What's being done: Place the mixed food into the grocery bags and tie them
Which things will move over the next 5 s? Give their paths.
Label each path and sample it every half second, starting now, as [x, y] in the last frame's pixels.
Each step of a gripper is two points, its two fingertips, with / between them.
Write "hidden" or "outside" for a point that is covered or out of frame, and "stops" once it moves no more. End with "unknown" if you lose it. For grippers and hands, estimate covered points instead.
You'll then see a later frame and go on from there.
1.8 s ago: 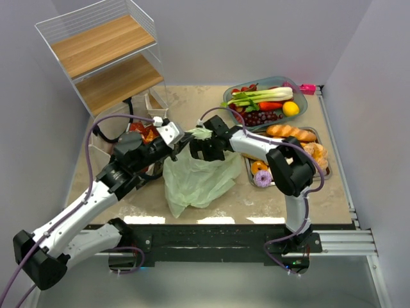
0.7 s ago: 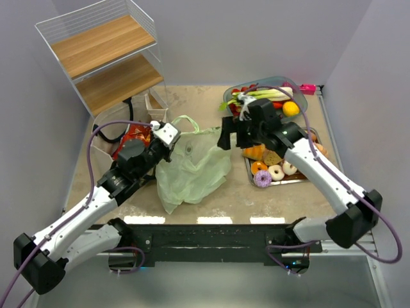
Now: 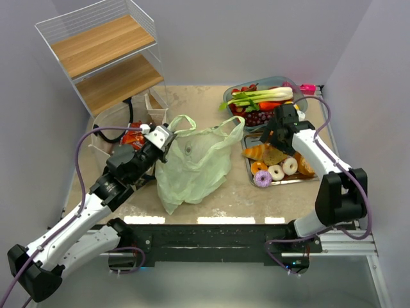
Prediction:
light green plastic bag: [195, 163] [195, 163] [195, 163] [193, 166] [192, 171] [206, 172] [207, 164] [211, 168] [216, 170] [212, 171] [212, 168]
brown bread slice: [275, 155] [272, 155] [266, 138] [201, 144] [191, 157] hidden hidden [218, 152] [224, 156] [216, 161] [212, 156]
robot's left gripper: [176, 133]/[176, 133] [177, 133]/[177, 133] [179, 134]/[179, 134] [181, 136]/[181, 136] [180, 136]/[180, 136] [176, 130]/[176, 130] [174, 120]/[174, 120] [177, 127]/[177, 127] [177, 128]/[177, 128] [182, 133]/[182, 133] [182, 133]/[182, 133]
robot's right gripper: [265, 142]/[284, 152] [270, 145]/[277, 149] [271, 131]/[271, 131] [205, 132]/[205, 132] [188, 156]/[188, 156] [213, 171]/[213, 171] [212, 148]/[231, 148] [212, 129]/[234, 128] [222, 145]/[243, 145] [194, 135]/[209, 134] [189, 137]/[202, 140]

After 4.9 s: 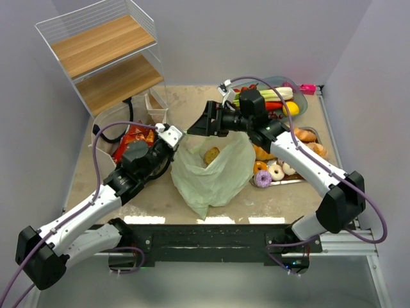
brown bread slice: [212, 156] hidden hidden hidden hidden hidden [222, 156] [224, 158] [227, 160] [225, 159] [215, 148]
robot's left gripper: [183, 133]/[183, 133] [181, 132]/[181, 132] [181, 132]/[181, 132] [181, 132]/[181, 132] [180, 131]/[180, 131] [161, 98]/[161, 98] [178, 124]/[196, 139] [208, 103]/[223, 119] [214, 129]/[226, 141] [217, 148]/[217, 148] [192, 101]/[192, 101]
robot's right gripper: [188, 132]/[201, 132] [197, 157]/[211, 161] [211, 112]/[233, 110] [217, 114]/[237, 108] [232, 107]/[232, 107] [228, 79]/[229, 79] [226, 127]/[226, 127] [234, 123]/[234, 123] [236, 129]/[236, 129] [239, 131]/[240, 131] [239, 122]/[239, 122]

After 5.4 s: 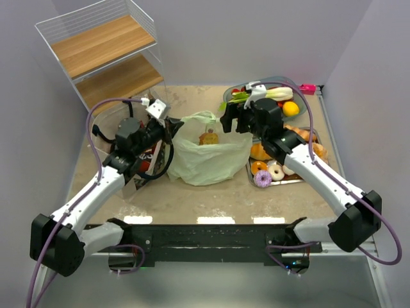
light green plastic bag: [209, 152] [206, 154] [204, 156] [204, 156] [203, 158] [203, 158] stops
purple donut: [263, 178] [263, 178] [263, 179] [266, 177] [233, 159] [201, 138] hidden hidden hidden hidden hidden
robot's left gripper: [183, 121]/[183, 121] [176, 127]/[176, 127] [175, 126]/[175, 126] [176, 127]/[176, 127] [176, 128]/[176, 128] [176, 127]/[176, 127] stops
robot's right gripper: [221, 119]/[242, 115] [249, 133]/[272, 137] [253, 172]/[275, 177] [257, 176]/[271, 180] [239, 149]/[247, 150] [193, 141]/[200, 141] [181, 131]/[190, 131] [180, 135]/[199, 133] [227, 130]/[247, 130] [250, 162]/[268, 164] [251, 164]/[267, 166]

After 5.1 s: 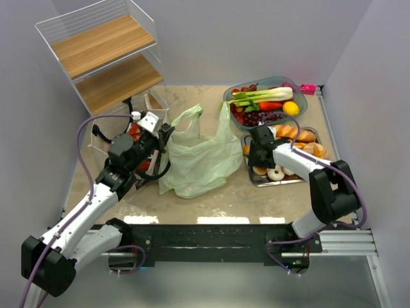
orange donut: [260, 167] hidden [195, 142] [193, 141] [193, 142] hidden hidden hidden hidden hidden hidden
cream donut with red icing: [290, 166] [290, 166] hidden hidden hidden hidden [290, 166] [290, 167] [290, 167] [269, 152] [198, 137]
robot's right gripper: [253, 164]/[265, 166] [237, 134]/[244, 135] [189, 140]/[195, 139] [181, 132]/[187, 131] [183, 140]/[197, 139] [188, 140]/[206, 137] [252, 135]/[274, 139] [282, 158]/[299, 162] [284, 160]/[292, 162] [275, 141]/[277, 141] [194, 135]/[196, 135]

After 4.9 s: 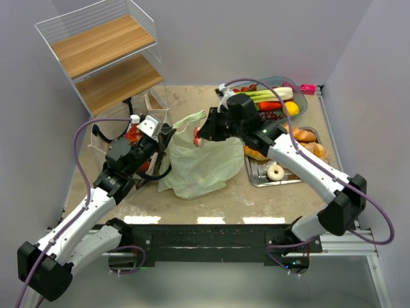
bunch of dark red grapes: [261, 117] [261, 117] [261, 117] [261, 117] [261, 117] [261, 117] [260, 118] [262, 114] [238, 119] [212, 132] [195, 143]
robot's right gripper: [199, 133]/[201, 133] [189, 130]/[190, 130] [197, 147]/[199, 147] [202, 145]/[219, 143] [251, 109]/[264, 111] [256, 112]/[271, 113] [260, 114]/[264, 114] [269, 108]/[270, 108] [263, 92]/[264, 93] [214, 116]/[215, 116] [192, 128]/[192, 128]

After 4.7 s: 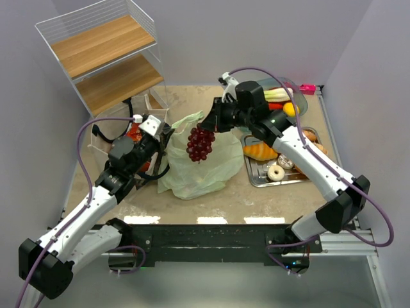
light green plastic bag: [201, 158] [200, 158] [200, 158] [199, 158] [199, 159] [195, 161] [196, 166] [198, 167] stops
bunch of dark red grapes: [201, 142] [192, 141] [190, 133] [189, 123] [192, 140] [193, 158] hidden hidden hidden hidden hidden
robot's right gripper: [202, 125]/[202, 125] [187, 124]/[187, 124] [187, 115]/[188, 115] [186, 105]/[187, 105] [192, 130]/[192, 130] [188, 152]/[188, 152] [200, 169]/[200, 169] [203, 166]/[218, 165] [199, 140]/[223, 137] [213, 132]/[236, 128] [212, 133]/[214, 133]

